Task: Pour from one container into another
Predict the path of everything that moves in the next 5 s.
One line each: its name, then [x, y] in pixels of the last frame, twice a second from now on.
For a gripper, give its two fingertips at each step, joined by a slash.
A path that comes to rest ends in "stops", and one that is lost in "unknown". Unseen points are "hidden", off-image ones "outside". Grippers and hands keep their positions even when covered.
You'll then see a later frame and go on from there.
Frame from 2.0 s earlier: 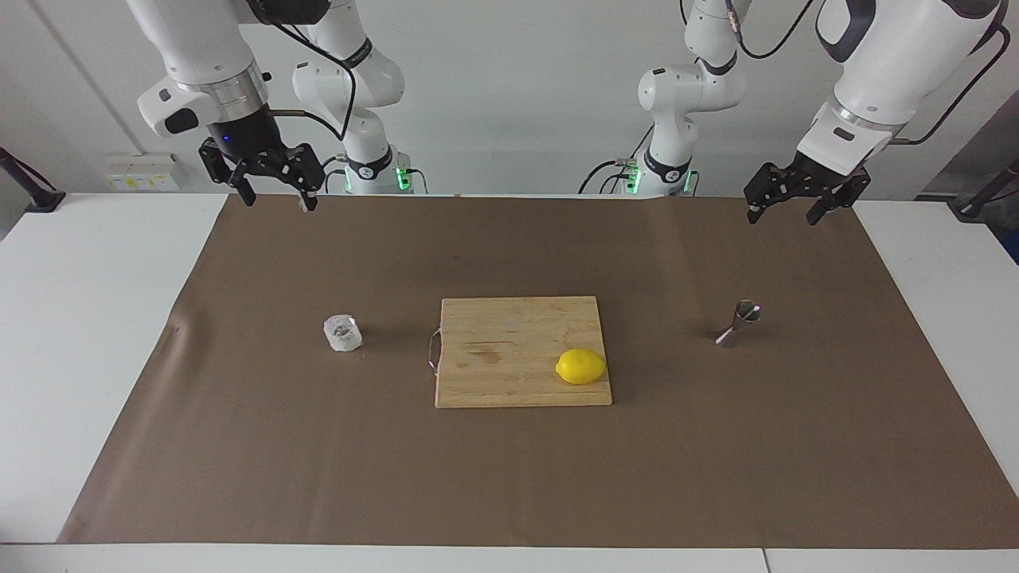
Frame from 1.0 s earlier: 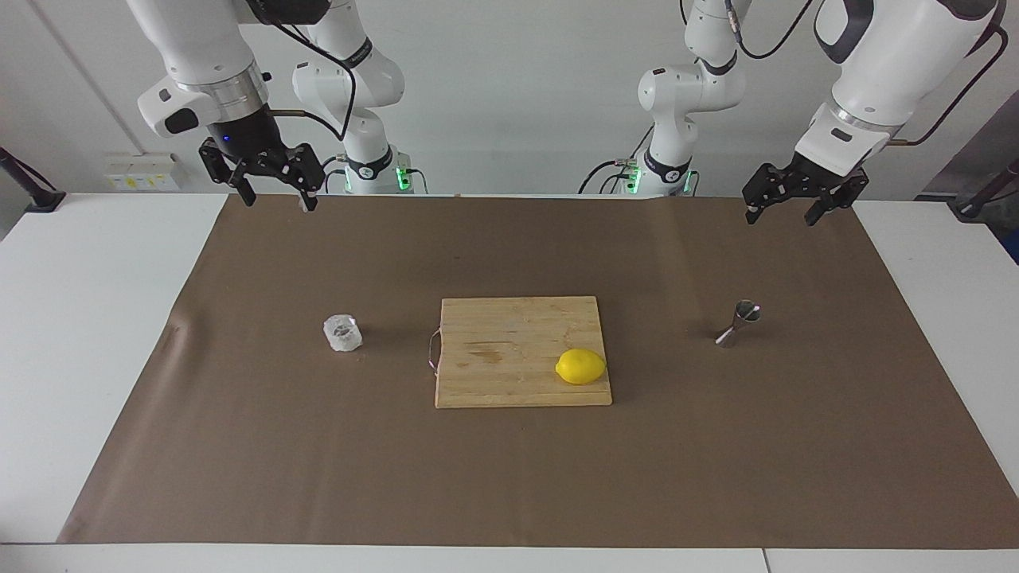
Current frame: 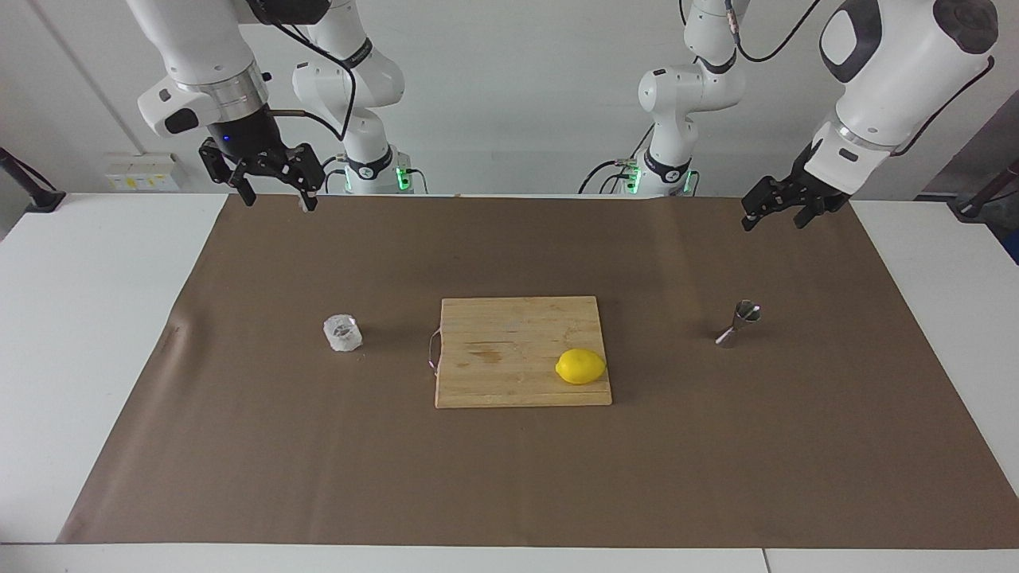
robot's left gripper: [748, 226]/[796, 224] [762, 265]/[789, 247] [766, 303]/[761, 271] [778, 315]/[748, 280] [781, 318]/[742, 289] [768, 322]/[726, 296] [774, 323]/[730, 300] [775, 323]/[731, 300] [768, 323]/[731, 305] [767, 324]/[733, 307] [761, 323]/[737, 311]

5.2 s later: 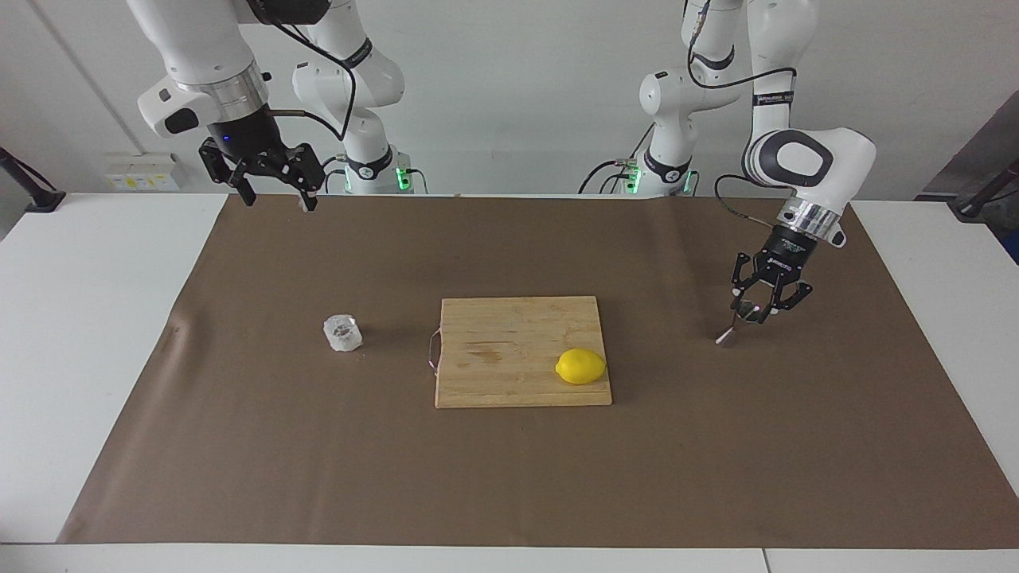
metal jigger: [737, 323] [736, 324] [733, 325] [718, 322] [636, 303] [533, 303] [490, 312] [472, 319] stops
robot's left gripper: [761, 323]/[736, 311] [760, 323]/[736, 311] [757, 324]/[733, 311] [718, 313]/[694, 295] [627, 285]/[606, 264] [532, 289]/[512, 272] [495, 316]/[476, 299] [480, 313]/[463, 297] [480, 317]/[463, 301] [488, 315]/[458, 287] [514, 311]/[482, 279]

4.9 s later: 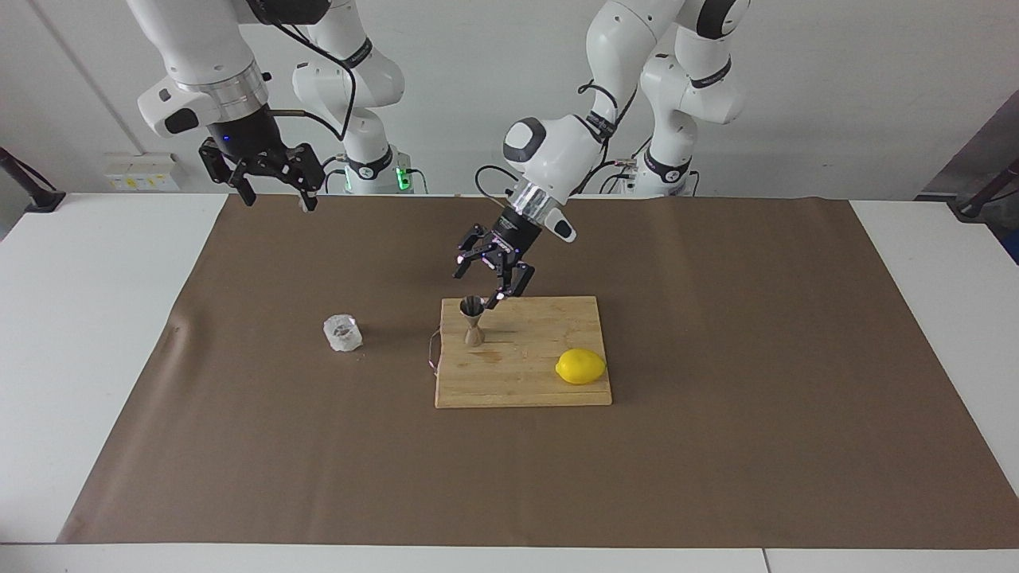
robot's left gripper: [503, 305]/[470, 274] [545, 326]/[522, 291] [572, 329]/[569, 300] [611, 307]/[635, 289] [653, 291]/[694, 282] [690, 276]/[739, 274] [721, 265]/[772, 263] [751, 246]/[804, 245] [767, 213]/[821, 215] [768, 212]/[823, 213] [774, 209]/[829, 209]
robot's right gripper: [252, 201]/[309, 206] [250, 201]/[307, 205] [254, 215]/[312, 202] [258, 248]/[307, 221] [282, 296]/[319, 262] [301, 342]/[325, 304] [322, 351]/[339, 313] [332, 353]/[347, 315] [334, 353]/[347, 320] [340, 348]/[347, 328] [353, 348]/[360, 328]

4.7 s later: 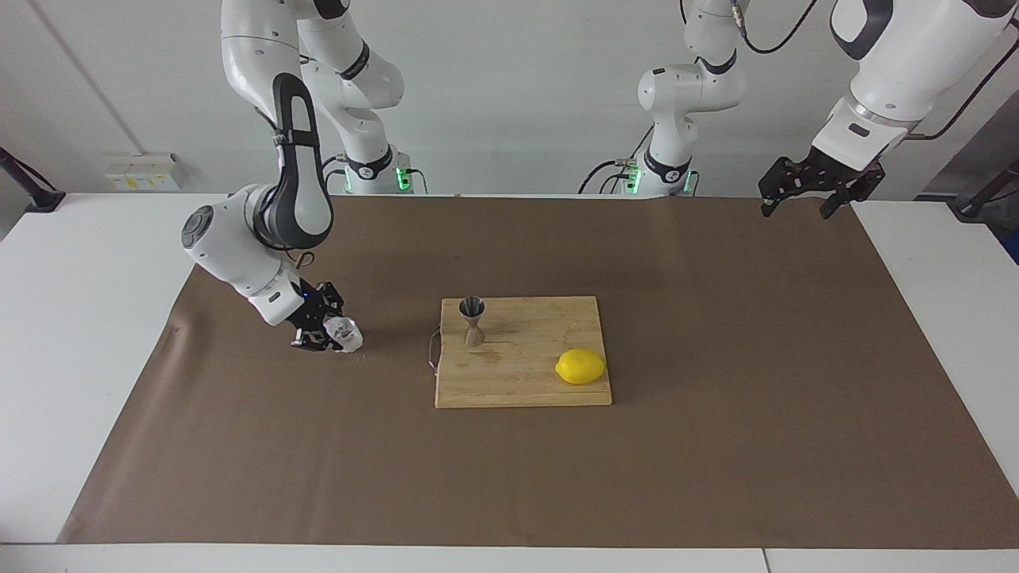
small clear glass cup: [344, 334] [363, 331] [381, 326] [404, 318] [426, 306] [436, 298] [439, 298] [443, 299] [447, 301] stops
robot's right gripper: [342, 348]/[350, 328] [362, 345]/[369, 325] [380, 341]/[387, 320] [409, 328]/[415, 308] [422, 313]/[428, 294] [434, 311]/[435, 293] [438, 309]/[437, 292] [441, 311]/[438, 294] [440, 312]/[437, 296] [444, 311]/[440, 295] [452, 308]/[446, 293]

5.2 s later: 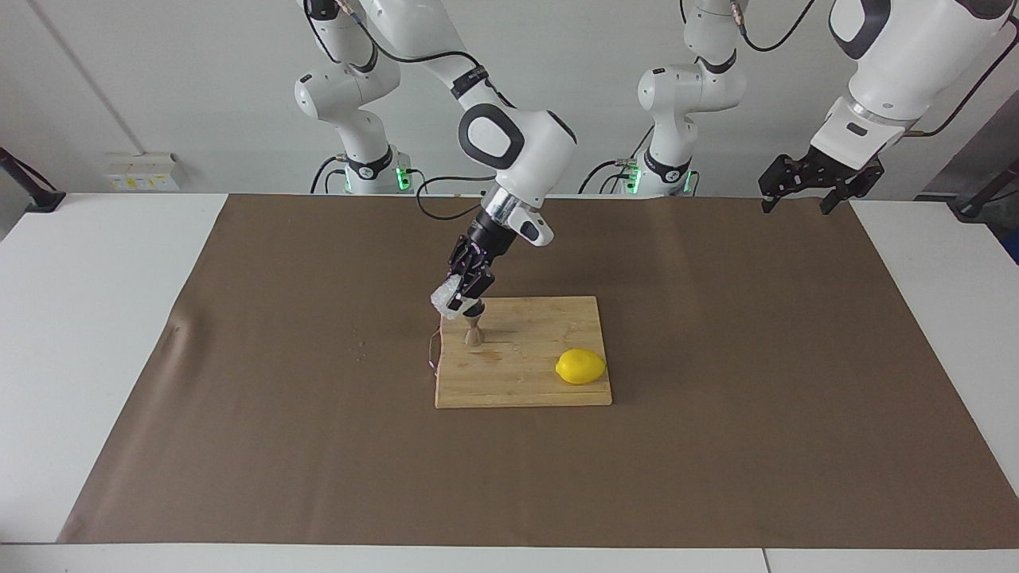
small clear glass cup: [454, 298] [452, 296] [441, 294] [429, 299] [413, 305] [365, 323] [331, 336] [324, 336] stops
robot's right gripper: [451, 308]/[446, 294] [449, 306]/[445, 292] [438, 304]/[437, 289] [430, 307]/[434, 291] [393, 322]/[399, 302] [336, 345]/[342, 323] [332, 351]/[337, 330] [320, 350]/[324, 329] [314, 353]/[323, 317] [315, 332]/[336, 292] [284, 322]/[324, 287]

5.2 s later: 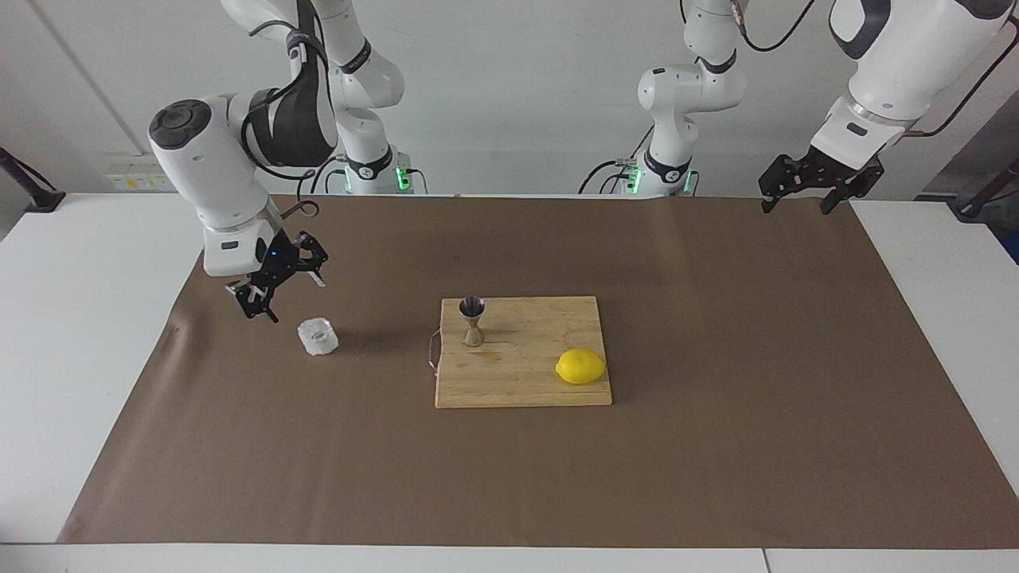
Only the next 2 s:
robot's right gripper: [271, 311]/[317, 280] [260, 285]/[317, 268] [248, 222]/[305, 223] [238, 196]/[296, 198] [243, 201]/[299, 204]

